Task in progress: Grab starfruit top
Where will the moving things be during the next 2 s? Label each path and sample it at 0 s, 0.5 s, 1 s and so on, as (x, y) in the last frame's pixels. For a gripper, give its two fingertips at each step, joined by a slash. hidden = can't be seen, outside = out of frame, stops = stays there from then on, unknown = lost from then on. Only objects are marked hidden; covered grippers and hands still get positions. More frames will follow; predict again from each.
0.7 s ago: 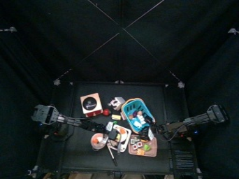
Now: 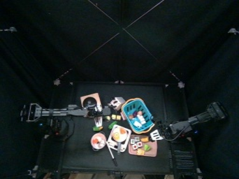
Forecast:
robot's left gripper: (109, 117)/(109, 124) (110, 122)/(109, 129) stops
robot's right gripper: (148, 141)/(155, 139) (144, 147)/(151, 148) (145, 149)/(152, 150) (144, 147)/(151, 148) (144, 147)/(151, 149)

